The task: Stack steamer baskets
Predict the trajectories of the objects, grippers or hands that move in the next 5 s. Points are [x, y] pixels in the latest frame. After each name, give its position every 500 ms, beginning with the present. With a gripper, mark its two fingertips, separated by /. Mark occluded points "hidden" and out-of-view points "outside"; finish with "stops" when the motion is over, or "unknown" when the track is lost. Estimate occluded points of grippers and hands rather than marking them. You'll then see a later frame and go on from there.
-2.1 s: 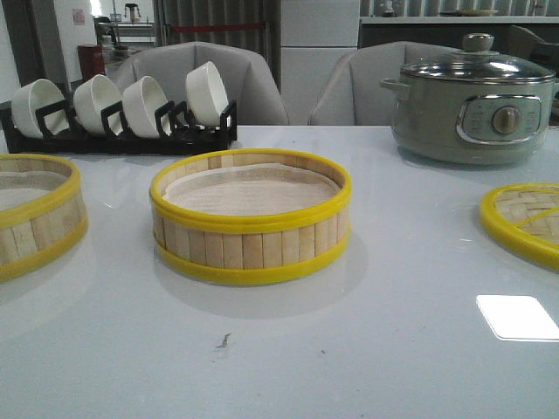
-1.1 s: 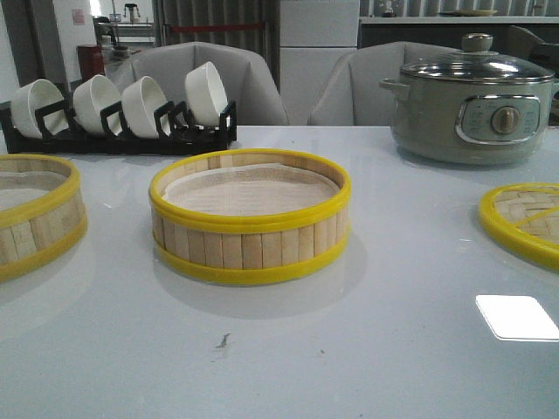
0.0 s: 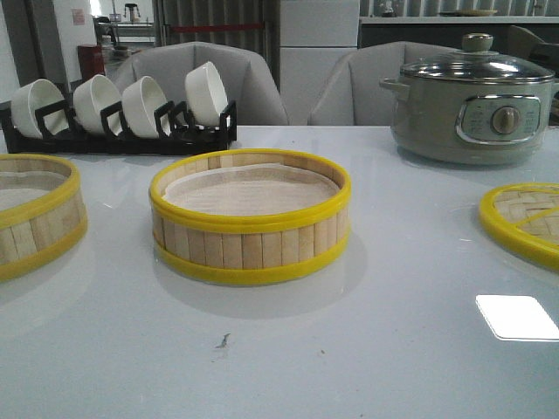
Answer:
bamboo steamer basket with yellow rims: [35, 216] [35, 216] [35, 216] [35, 216] [35, 216] [35, 216] [67, 191] [180, 121] [241, 163] [248, 164] [249, 164]
left gripper: outside outside outside outside [31, 169]/[86, 172] [39, 203]/[86, 207] [94, 167]/[114, 171] [245, 85]/[265, 89] [321, 151]/[342, 155] [330, 143]/[360, 150] [328, 125]/[371, 134]

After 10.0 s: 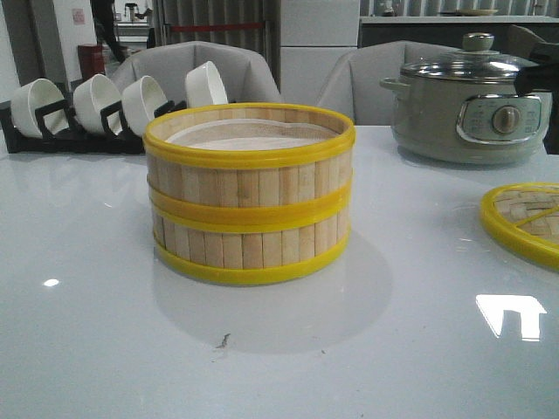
woven steamer lid with yellow rim: [526, 224] [526, 224] [526, 224] [526, 224] [526, 224] [526, 224] [526, 224] [518, 178] [503, 102] [334, 58] [255, 117]
right gripper: [550, 154]/[557, 155] [557, 179]/[557, 181] [557, 190]/[557, 192] [557, 197]/[557, 199] [557, 199]/[557, 201] [557, 200]/[557, 202] [557, 201]/[557, 203] [543, 151]/[553, 152] [514, 67]/[541, 69] [322, 23]/[349, 22] [242, 85]/[268, 82]

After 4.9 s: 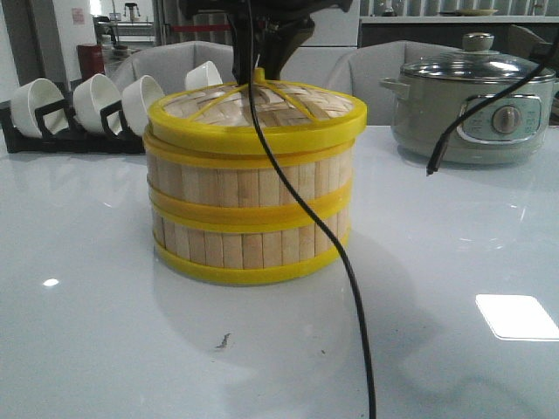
woven steamer lid with yellow rim: [257, 116] [250, 120] [249, 121] [247, 125] stops
right gripper: [244, 84]/[270, 81] [238, 89]/[263, 86] [237, 90]/[262, 87] [233, 93]/[259, 89] [230, 88]/[261, 84] [223, 64]/[267, 58] outside outside outside outside outside

